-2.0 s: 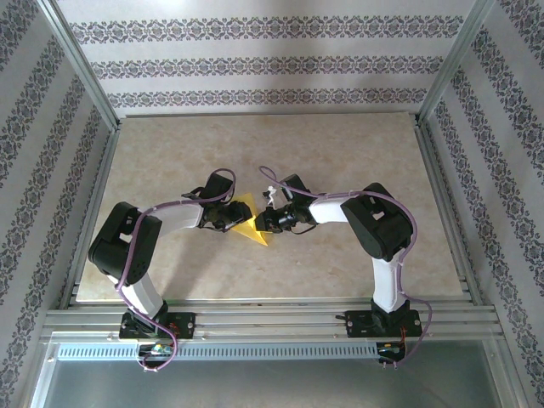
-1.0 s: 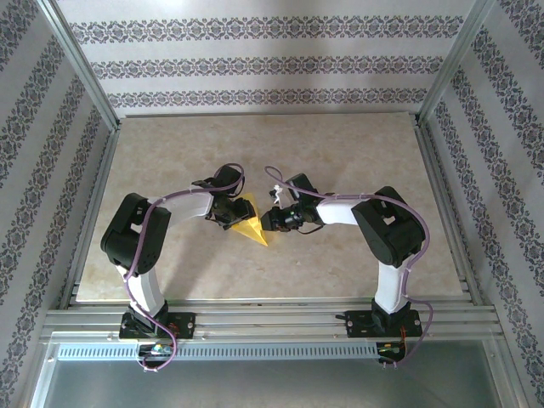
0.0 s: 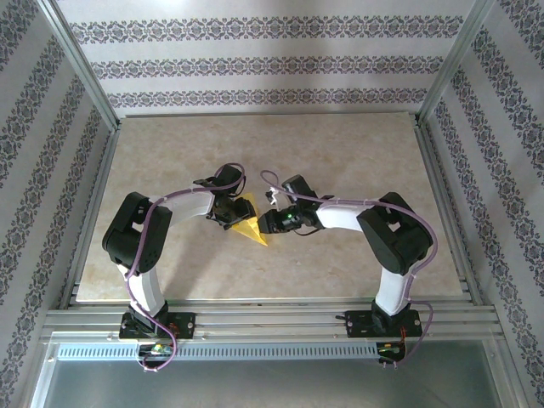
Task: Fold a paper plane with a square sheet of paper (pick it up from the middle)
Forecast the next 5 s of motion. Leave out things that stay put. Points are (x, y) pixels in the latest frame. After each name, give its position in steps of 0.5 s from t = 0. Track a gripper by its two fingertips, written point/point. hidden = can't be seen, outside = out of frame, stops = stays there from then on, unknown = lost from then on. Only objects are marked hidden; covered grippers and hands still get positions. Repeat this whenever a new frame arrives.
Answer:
robot's left gripper: (237, 225)/(251, 219) (237, 225)/(251, 219) (237, 225)/(251, 219) (237, 225)/(251, 219) (237, 225)/(251, 218) (237, 225)/(251, 219) (239, 223)/(254, 217) (248, 209)/(256, 206) (249, 214)/(251, 214) (250, 219)/(253, 217) (252, 217)/(256, 215)

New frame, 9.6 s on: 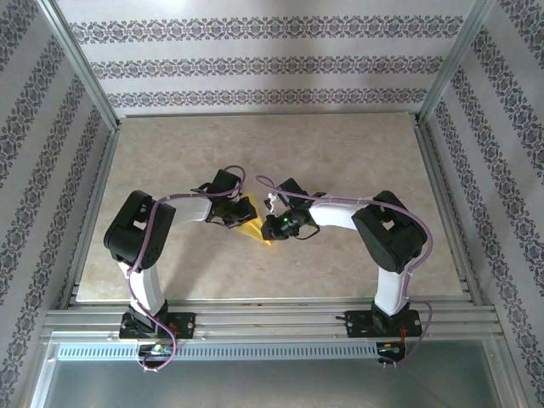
robot's right gripper: (263, 238)/(265, 238) (264, 238)/(266, 238) (266, 239)/(268, 239) (274, 249)/(276, 249) (260, 233)/(262, 233) stops

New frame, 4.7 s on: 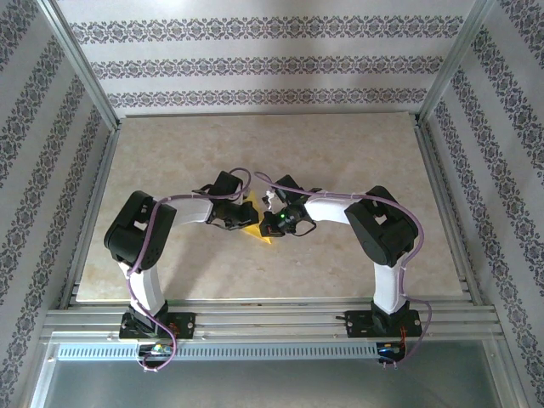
robot's left gripper: (255, 223)/(257, 222) (242, 211)/(245, 210) (234, 203)/(237, 202) (221, 192)/(224, 191) (244, 208)/(245, 207) (243, 209)/(244, 209) (242, 209)/(243, 209) (241, 210)/(242, 210) (242, 207)/(247, 205) (235, 212)/(245, 205) (244, 211)/(249, 206)
robot's right gripper: (262, 237)/(263, 237) (262, 236)/(262, 236) (262, 236)/(262, 236) (262, 236)/(262, 236) (262, 236)/(262, 236) (258, 232)/(260, 232) (254, 229)/(255, 229) (264, 240)/(265, 240) (271, 232)/(275, 232) (267, 208)/(279, 210) (263, 201)/(275, 203)

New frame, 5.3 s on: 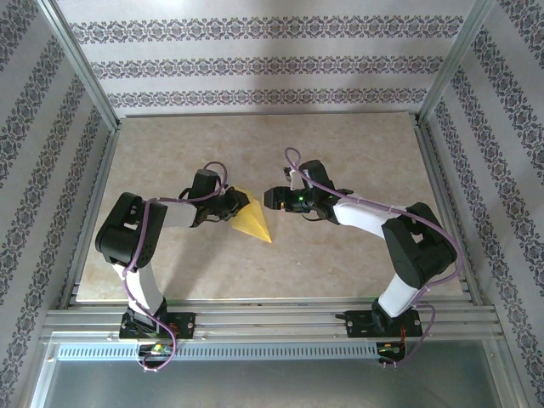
yellow folded paper: (247, 213) (235, 196) (195, 207) (199, 213) (211, 217) (222, 218) (234, 218) (235, 216) (236, 213) (242, 208) (243, 209)
robot's left gripper: (248, 205)/(250, 203) (235, 186)/(236, 186) (205, 189)/(207, 189) (214, 200)/(215, 201) (226, 210)/(229, 213) (249, 212)/(263, 218) (232, 212)/(251, 215) (206, 227)/(215, 226) (218, 225)/(223, 224) (229, 220)/(232, 220) (228, 221)/(231, 221)
robot's right gripper: (264, 200)/(276, 202) (291, 178)/(314, 181) (303, 178)/(327, 182) (308, 182)/(332, 188) (308, 183)/(332, 190) (310, 183)/(334, 191) (308, 188)/(331, 197) (294, 188)/(317, 195) (291, 188)/(314, 196) (258, 193)/(268, 195) (234, 196)/(240, 197)

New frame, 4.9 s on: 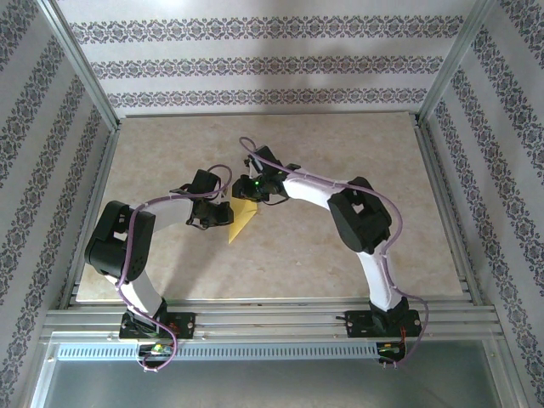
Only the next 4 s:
yellow folded paper: (242, 208) (246, 213) (272, 218) (285, 217) (283, 218) stops
robot's left gripper: (228, 221)/(231, 220) (226, 217)/(231, 216) (236, 218)/(245, 219) (262, 222)/(274, 235) (271, 227)/(278, 238) (269, 226)/(274, 230) (269, 226)/(274, 227) (269, 222)/(274, 221) (267, 223)/(269, 223)
robot's right gripper: (235, 194)/(241, 196) (242, 201)/(249, 202) (276, 208)/(283, 211) (282, 206)/(289, 210) (279, 207)/(287, 211) (281, 200)/(291, 205) (301, 217)/(312, 228) (292, 218)/(302, 229) (288, 219)/(297, 229)

